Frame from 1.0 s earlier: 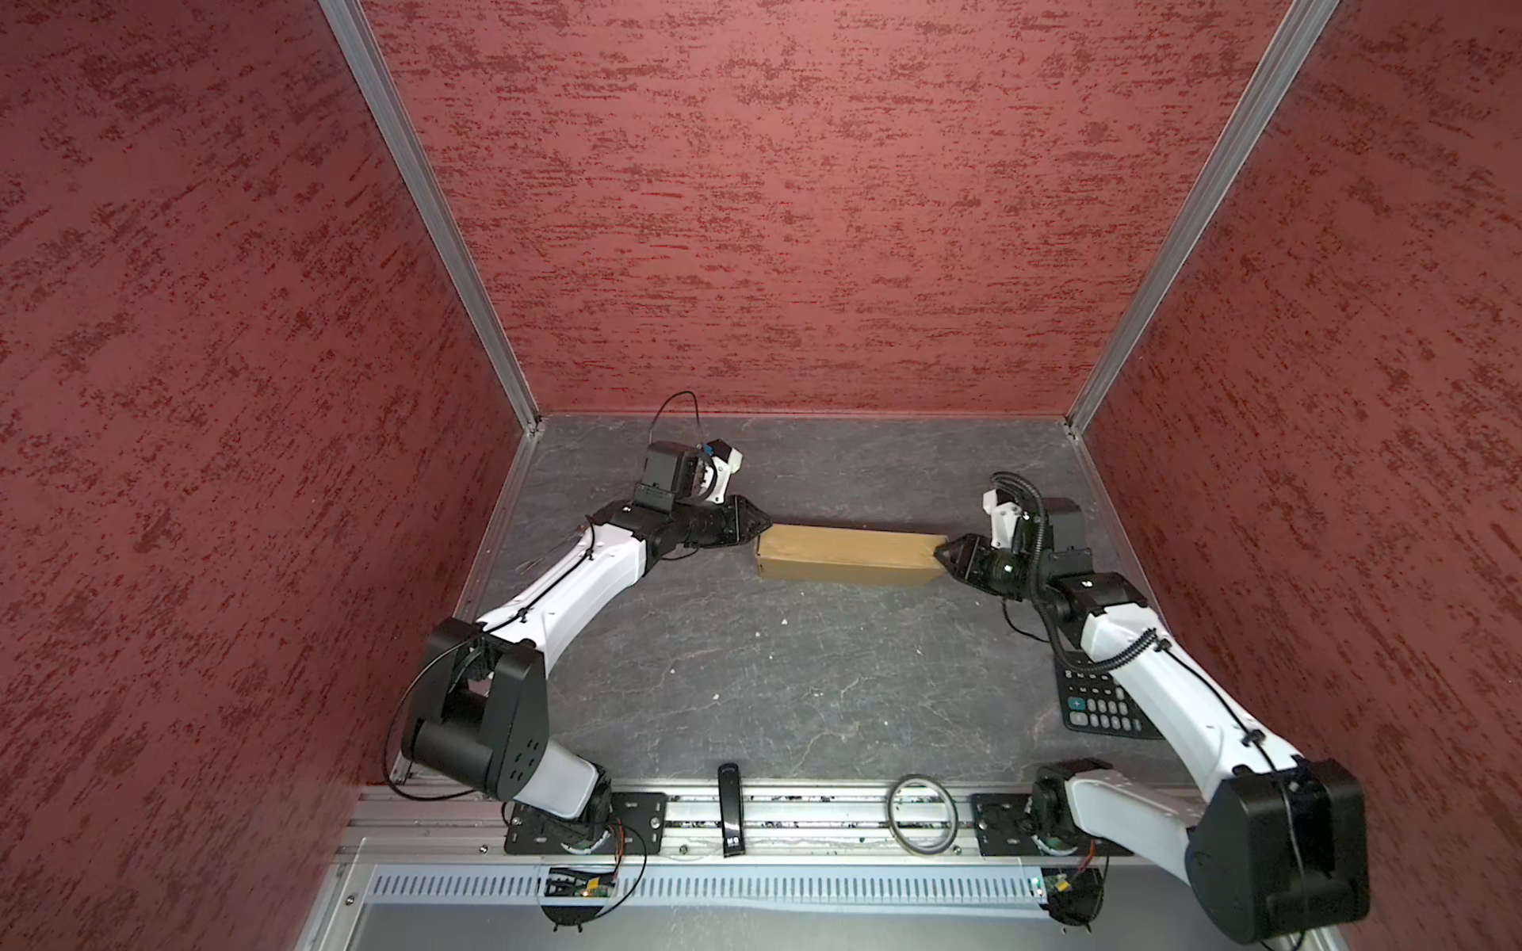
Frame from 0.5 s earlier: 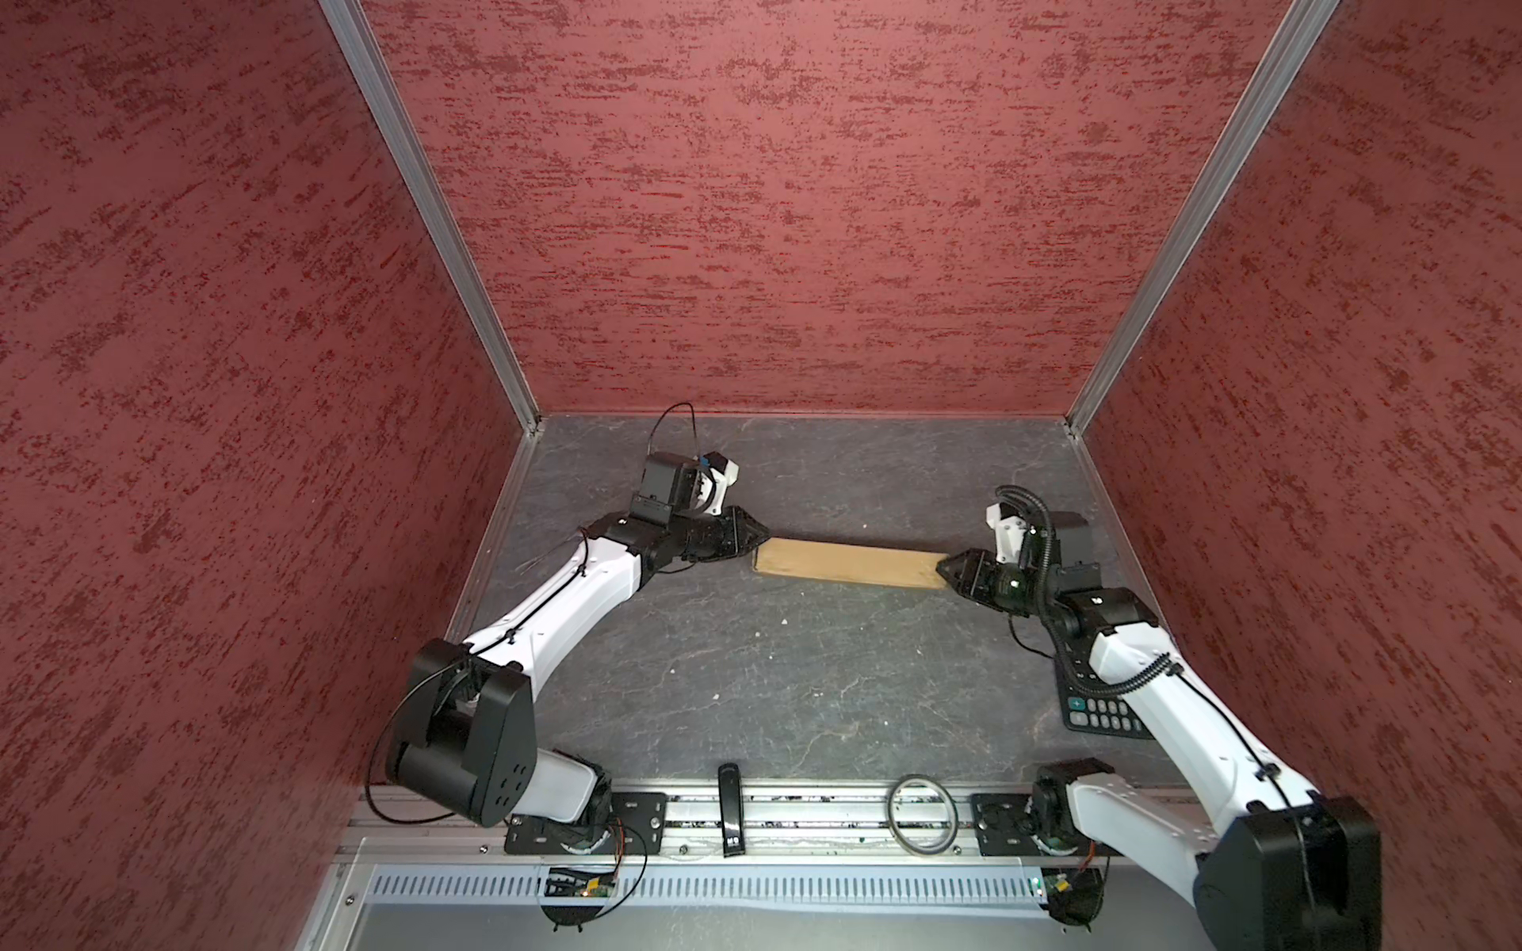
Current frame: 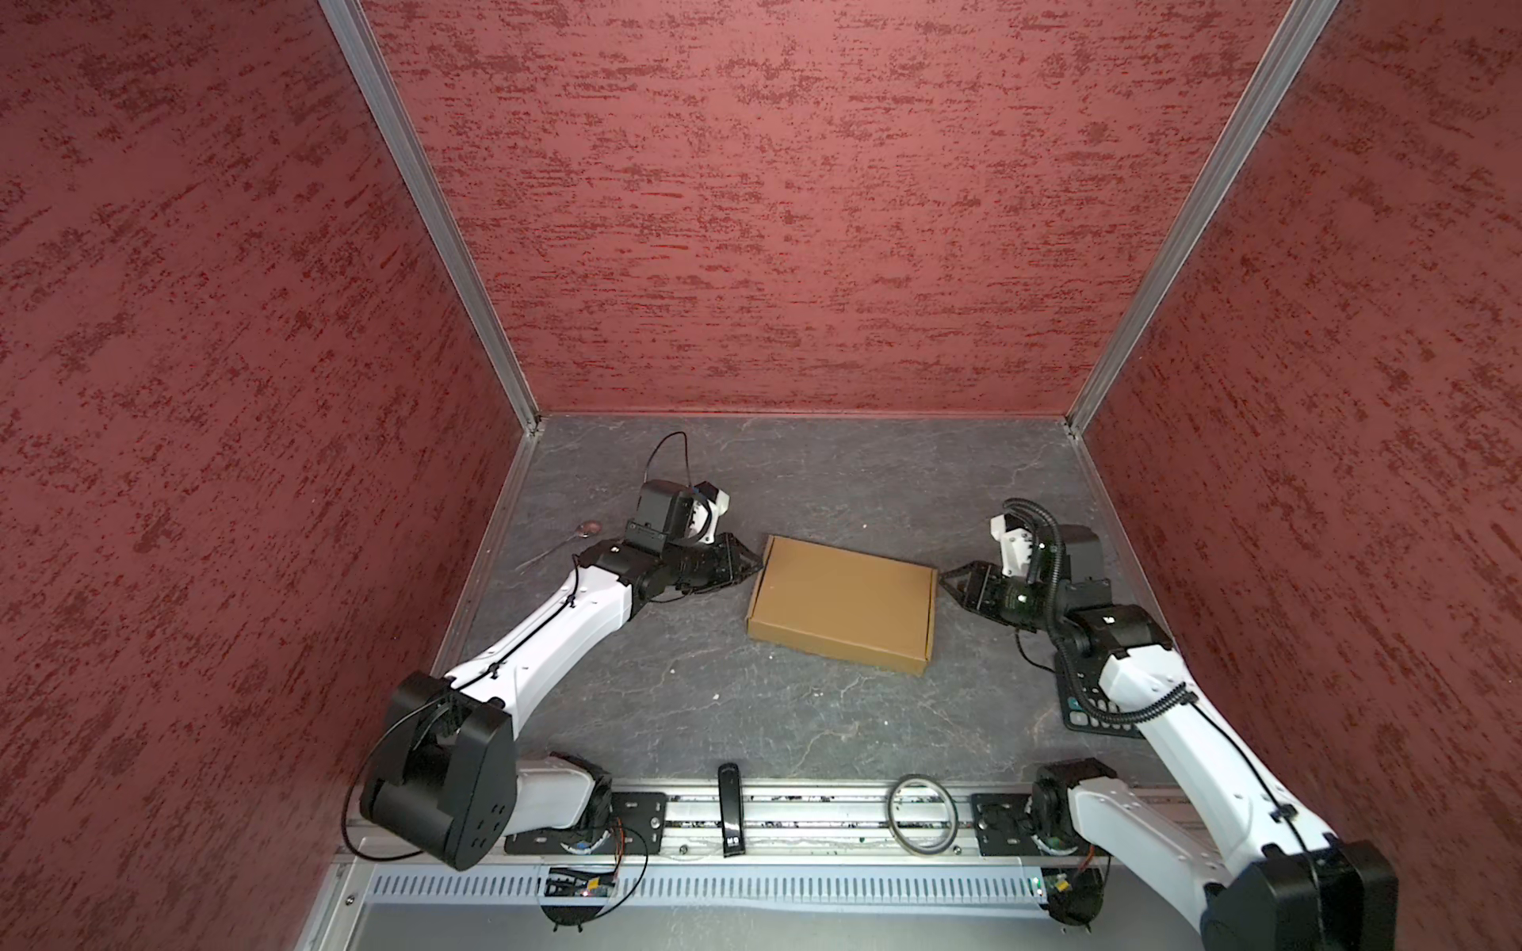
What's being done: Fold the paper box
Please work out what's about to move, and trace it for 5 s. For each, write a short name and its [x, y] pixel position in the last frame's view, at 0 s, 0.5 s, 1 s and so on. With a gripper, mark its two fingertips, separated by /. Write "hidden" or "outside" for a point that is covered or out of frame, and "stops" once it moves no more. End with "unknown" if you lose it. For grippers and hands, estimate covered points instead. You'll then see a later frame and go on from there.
robot's left gripper: [752, 568]/[762, 565] [730, 577]/[744, 572] [743, 567]/[757, 563] [758, 568]/[771, 565] [757, 570]/[768, 567] [749, 577]/[760, 573] [745, 579]/[763, 574] [738, 574]/[760, 567] [681, 538]/[710, 528] [602, 540]/[650, 521] [570, 541]/[619, 522]
robot's right gripper: [939, 579]/[956, 586] [934, 593]/[952, 603] [920, 601]/[940, 613] [910, 606]/[930, 617] [901, 586]/[921, 596] [895, 577]/[915, 587] [892, 577]/[915, 587] [898, 567]/[925, 578] [921, 535]/[957, 544] [933, 524]/[986, 533] [943, 522]/[999, 526]

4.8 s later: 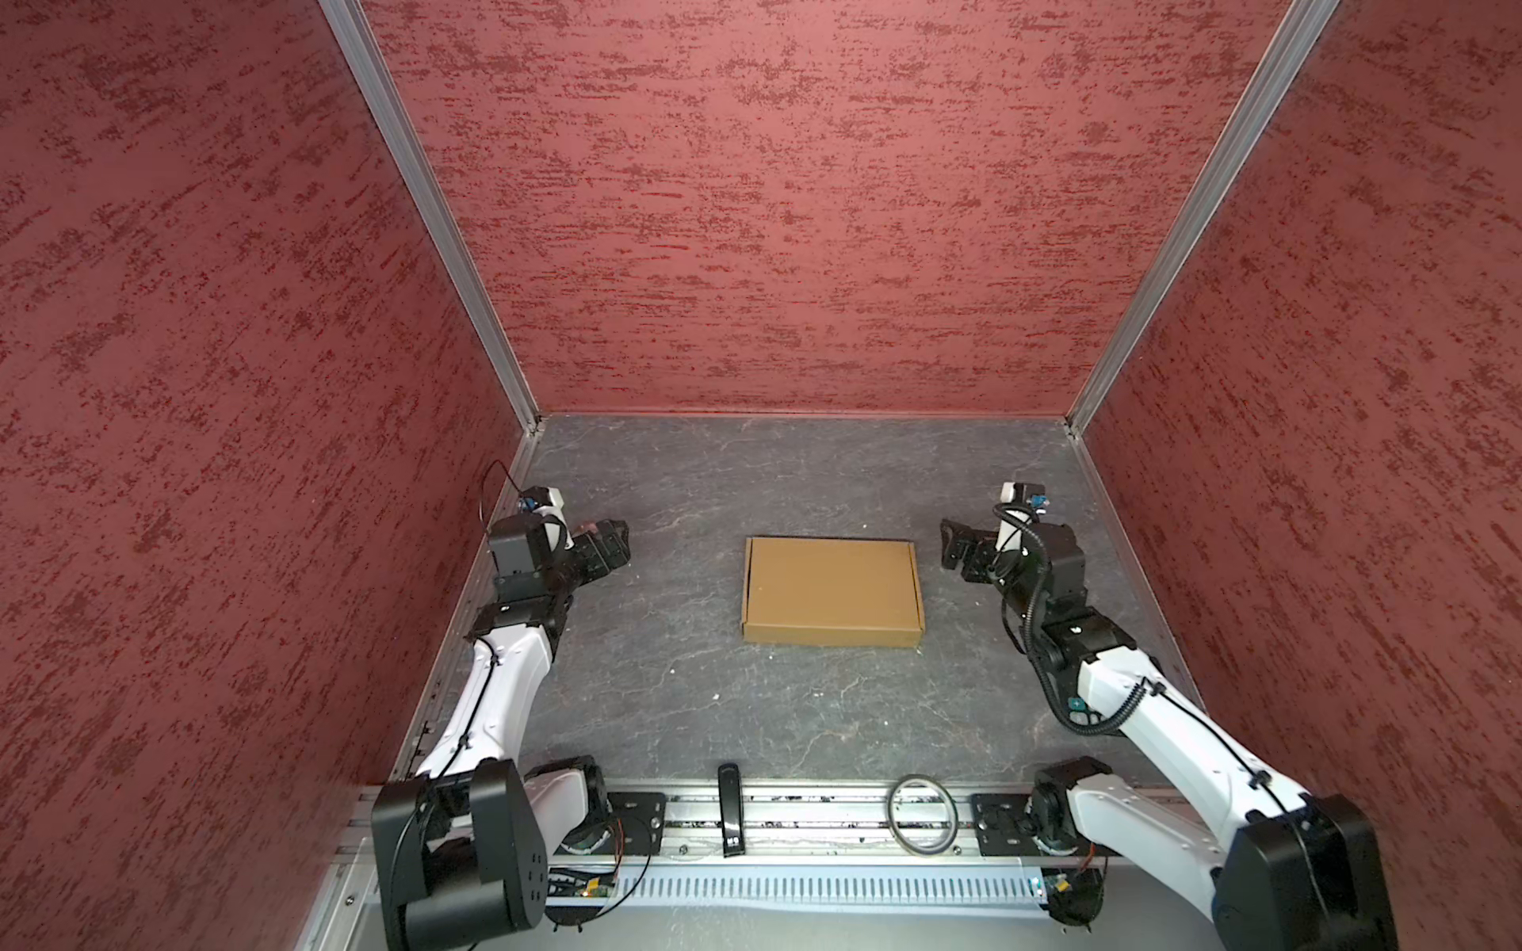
robot's left gripper: [576, 547]/[625, 526] [577, 545]/[626, 531] [610, 524]/[661, 523] stops
robot's right gripper: [943, 524]/[998, 529] [949, 520]/[1007, 522] [960, 513]/[1020, 517] [978, 509]/[1040, 515] [1002, 505]/[1064, 515] [1001, 509]/[1062, 517] [992, 535]/[1050, 543] stops

